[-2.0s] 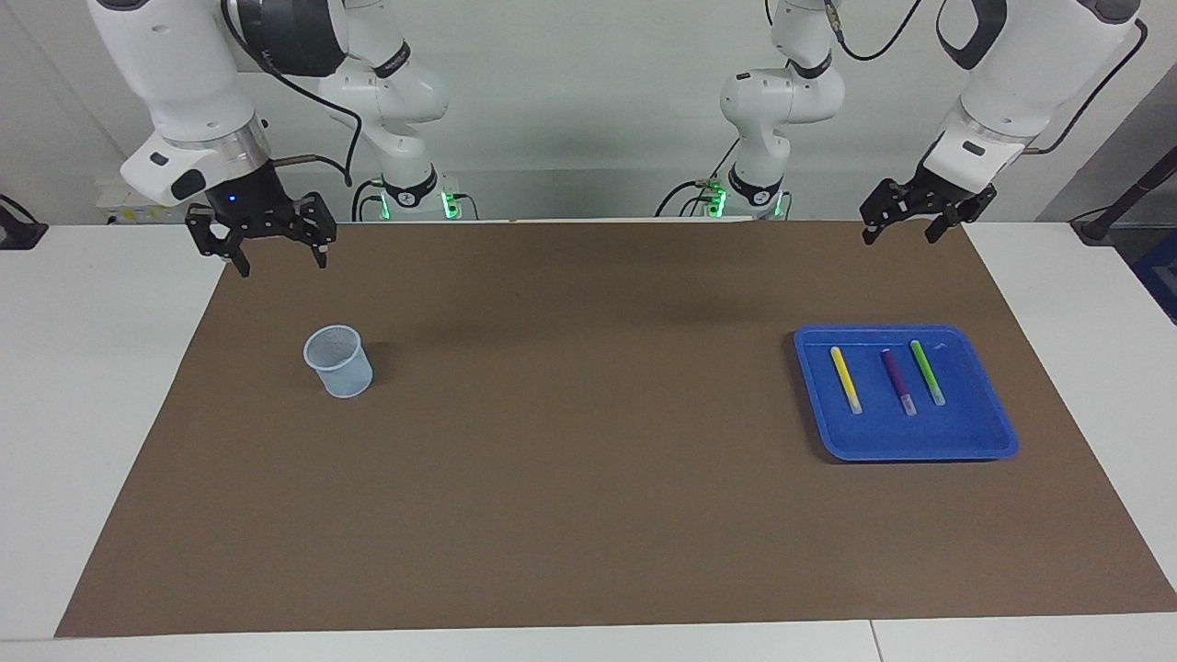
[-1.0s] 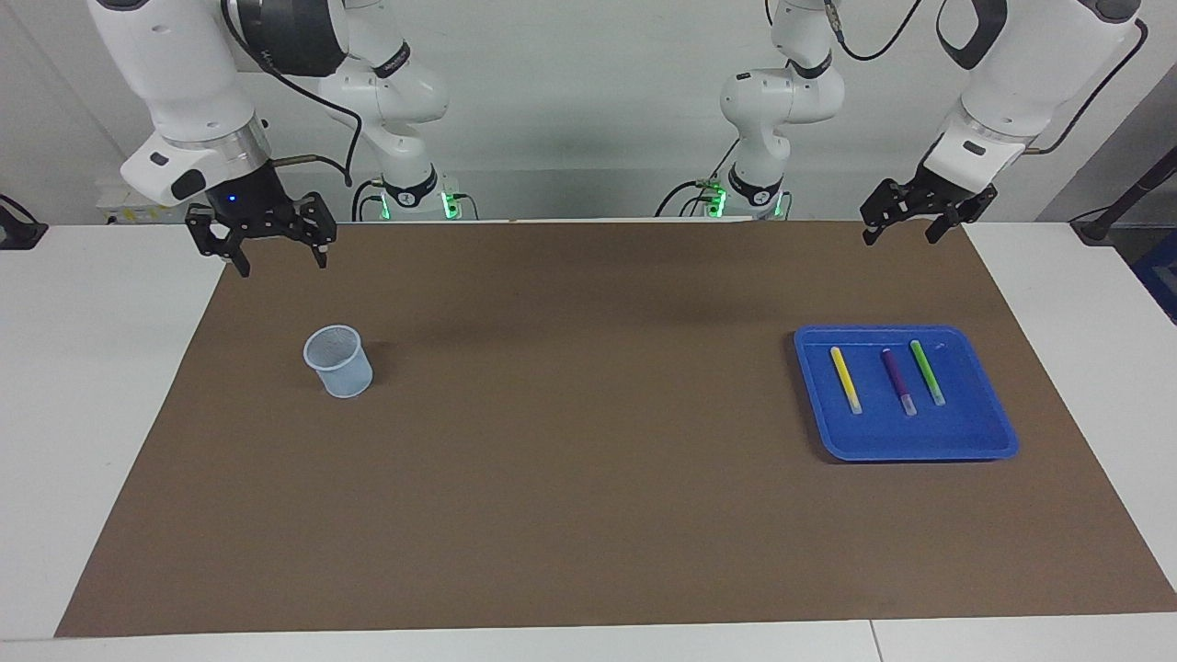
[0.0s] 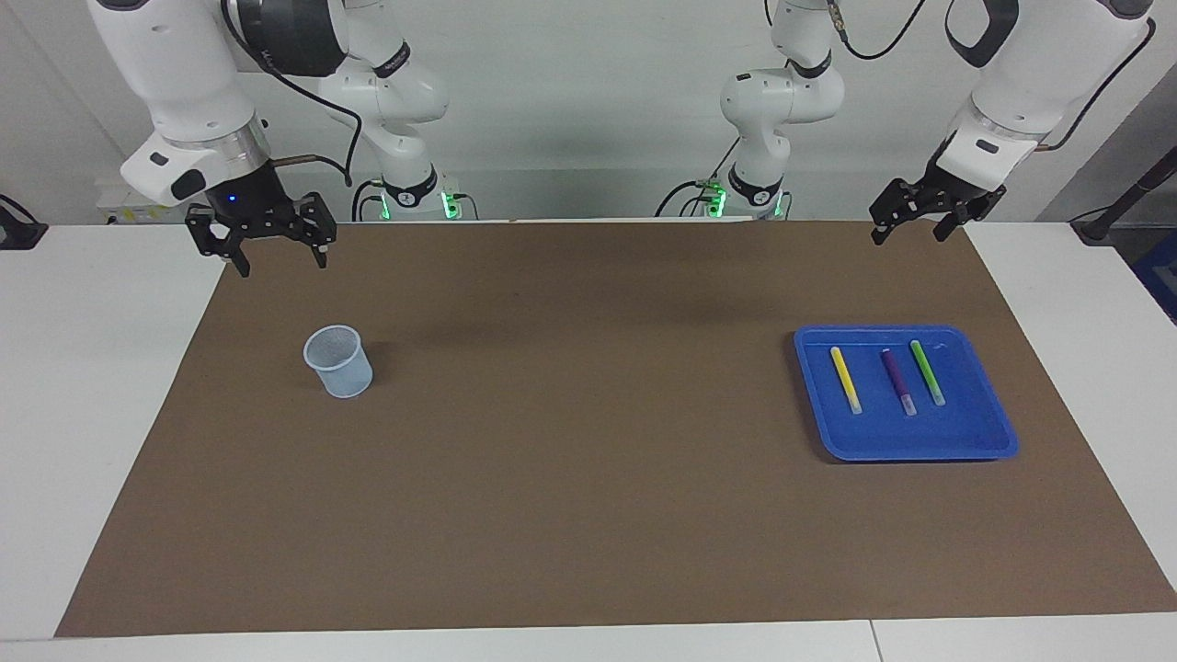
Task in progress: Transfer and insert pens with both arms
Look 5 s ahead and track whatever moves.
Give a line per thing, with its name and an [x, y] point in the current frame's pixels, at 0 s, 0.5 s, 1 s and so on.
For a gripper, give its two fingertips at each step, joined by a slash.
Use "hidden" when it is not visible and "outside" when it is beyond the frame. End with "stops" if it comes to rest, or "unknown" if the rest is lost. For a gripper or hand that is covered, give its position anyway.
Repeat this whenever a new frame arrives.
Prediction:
robot's left gripper: [880, 239]/[938, 235] [878, 264]/[934, 260] [870, 288]/[923, 283] [857, 320]/[908, 315] [856, 353]/[905, 346] [850, 383]/[896, 376] [838, 391]/[881, 384] [840, 394]/[872, 388] [852, 395]/[860, 393] [849, 393]/[857, 391] [840, 385]/[847, 381]
robot's right gripper: [249, 271]/[320, 263] [249, 271]/[320, 263] [249, 271]/[320, 263] [249, 271]/[320, 263] [249, 271]/[320, 263] [249, 271]/[320, 263] [249, 271]/[320, 263] [249, 271]/[320, 264] [261, 268]/[331, 259] [301, 270]/[366, 254] [352, 281]/[413, 263]

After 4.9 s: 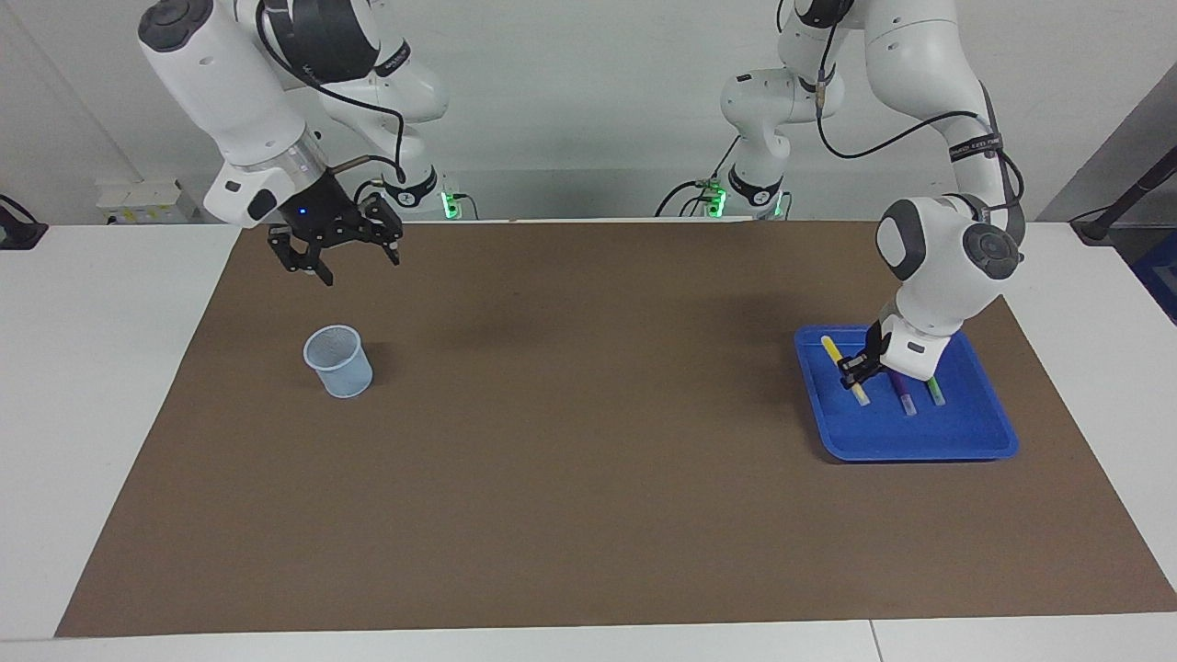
yellow pen: [846, 371] [812, 362] [747, 347] [703, 324] [673, 303] [666, 291] stops
robot's left gripper: [847, 386]/[855, 384] [818, 378]/[823, 373] [756, 361]/[758, 354] [716, 337]/[717, 330] [673, 317]/[672, 310] [675, 307]/[674, 300] stops
robot's right gripper: [332, 280]/[394, 261] [396, 281]/[453, 266] [442, 288]/[494, 277] [481, 288]/[527, 283] [568, 286]/[609, 285] [618, 284]/[659, 284] [631, 280]/[671, 282] [636, 283]/[668, 285] [650, 285]/[662, 287] [653, 285]/[661, 286] [646, 290]/[654, 291]

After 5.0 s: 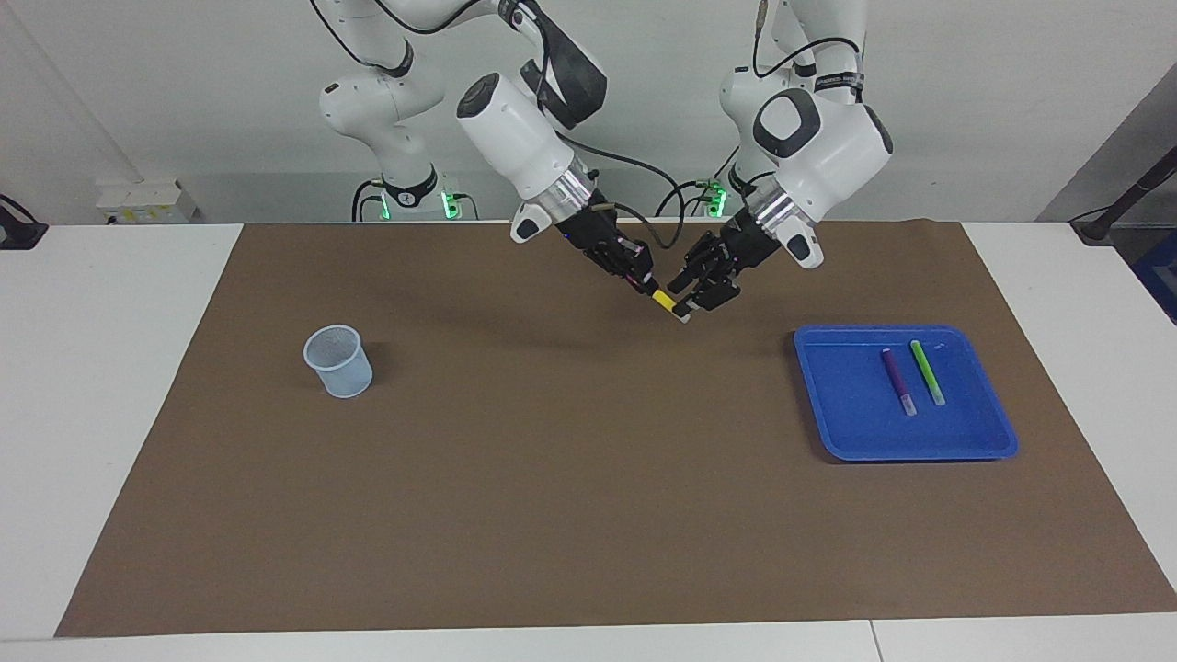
yellow pen: [660, 296] [580, 296] [460, 297] [349, 330] [329, 339] [328, 348] [346, 357] [342, 362] [340, 353] stops
purple pen: [899, 383] [899, 383] [899, 383] [899, 383] [899, 383] [899, 383] [899, 383] [899, 383] [896, 383] [894, 378] [859, 366]
robot's left gripper: [678, 314]/[672, 293] [679, 308]/[679, 294] [731, 306]/[745, 298] [808, 310]/[831, 307] [883, 324]/[907, 321] [899, 361]/[924, 358] [894, 386]/[919, 383] [892, 394]/[915, 392] [897, 395]/[905, 394] [896, 390]/[904, 388] [862, 380]/[868, 377]
robot's right gripper: [646, 290]/[654, 291] [576, 296]/[585, 295] [456, 304]/[467, 300] [341, 334]/[350, 327] [322, 338]/[332, 331] [315, 342]/[324, 335] [309, 348]/[346, 323] [340, 345]/[389, 312] [414, 328]/[464, 303] [465, 309]/[514, 294] [529, 288]/[576, 284]

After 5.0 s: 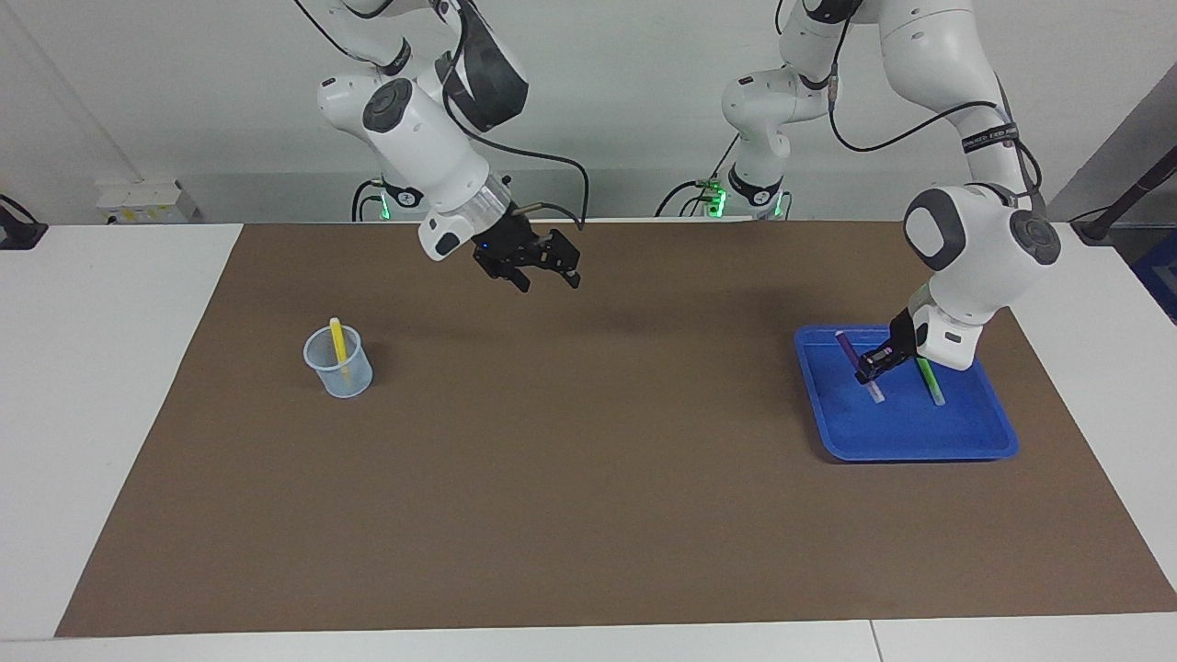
purple pen: [859, 366] [814, 349] [768, 330] [739, 309] [709, 297] [693, 288] [690, 285] [689, 283] [688, 285] [664, 289] [604, 291]
robot's left gripper: [862, 380]/[868, 377] [819, 365]/[821, 360] [776, 343]/[776, 336] [746, 322]/[744, 315] [712, 315]/[710, 308] [702, 301]/[699, 294] [700, 298]/[697, 291] [698, 297]/[695, 290] [697, 297]/[694, 290] [710, 305]/[699, 281] [729, 302]/[727, 283]
robot's right gripper: [529, 288]/[576, 284] [549, 282]/[593, 281] [557, 280]/[601, 280] [579, 281]/[619, 283] [599, 269]/[634, 273] [649, 269]/[686, 268] [658, 272]/[691, 271] [667, 279]/[683, 280] [672, 280]/[680, 280] [665, 284]/[673, 284] [598, 298]/[607, 297]

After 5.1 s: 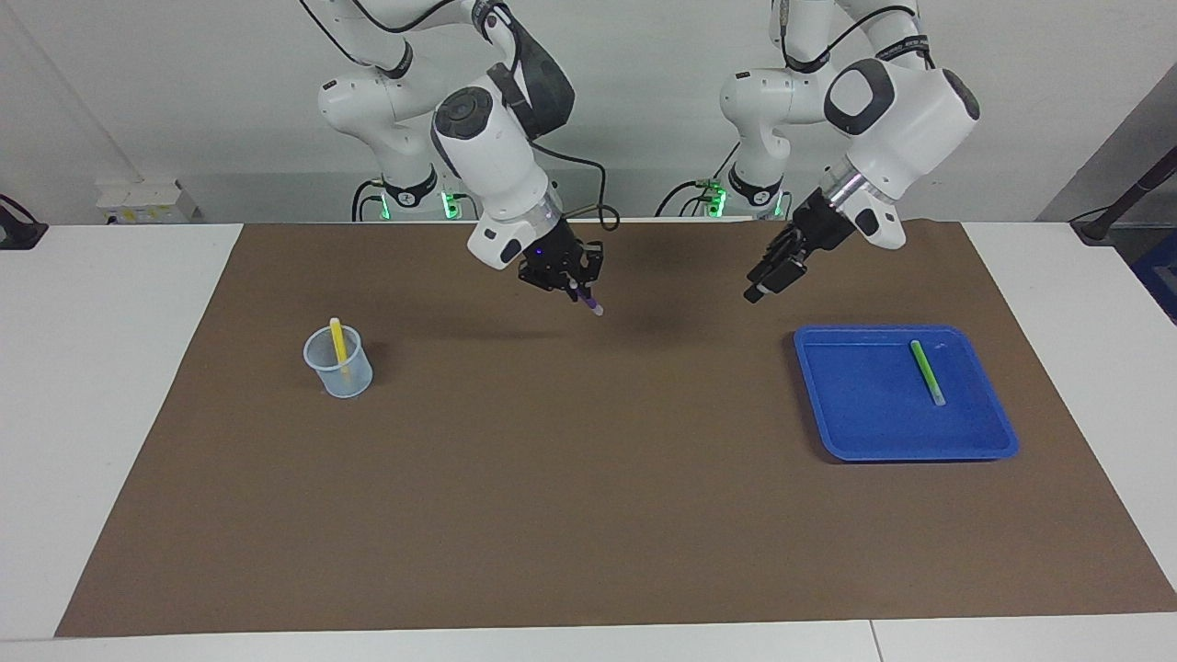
purple pen: [583, 291] [436, 293] [346, 323] [327, 346] [334, 361] [338, 371] stops
green pen: [927, 371] [927, 371] [927, 371] [927, 371] [927, 371] [927, 371] [929, 372] [932, 373] [929, 372] [910, 359] [864, 345]
robot's left gripper: [753, 299]/[756, 282] [815, 285]/[833, 279] [887, 285]/[911, 283] [917, 319]/[949, 317] [926, 349]/[958, 349] [917, 375]/[948, 376] [921, 384]/[948, 385] [932, 388]/[942, 388] [929, 387]/[939, 387] [914, 375]/[923, 373] [873, 364]/[877, 359]
robot's right gripper: [575, 298]/[585, 295] [433, 305]/[443, 300] [348, 327]/[358, 321] [317, 342]/[326, 336] [322, 344]/[333, 336] [326, 348]/[357, 328] [377, 341]/[417, 316] [427, 325]/[477, 303] [455, 314]/[504, 298] [487, 304]/[535, 294] [521, 294]/[566, 290]

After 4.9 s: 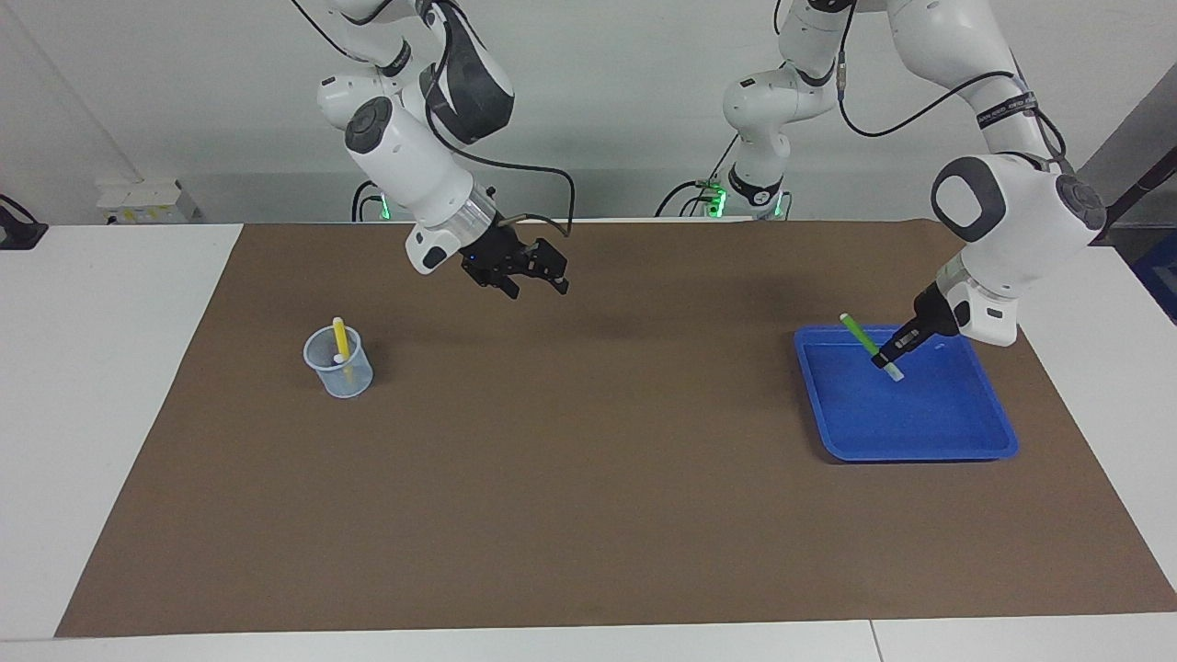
green pen: [872, 348] [815, 331] [764, 305] [721, 289] [695, 279] stops
robot's left gripper: [881, 365]/[886, 360] [828, 353]/[829, 346] [777, 321]/[775, 314] [730, 304]/[727, 297] [708, 294]/[705, 286] stops
robot's right gripper: [518, 295]/[563, 290] [527, 292]/[572, 288] [531, 292]/[575, 288] [541, 288]/[581, 287] [623, 280]/[660, 282] [652, 258]/[690, 258] [658, 262]/[690, 262] [672, 267]/[679, 267] stops

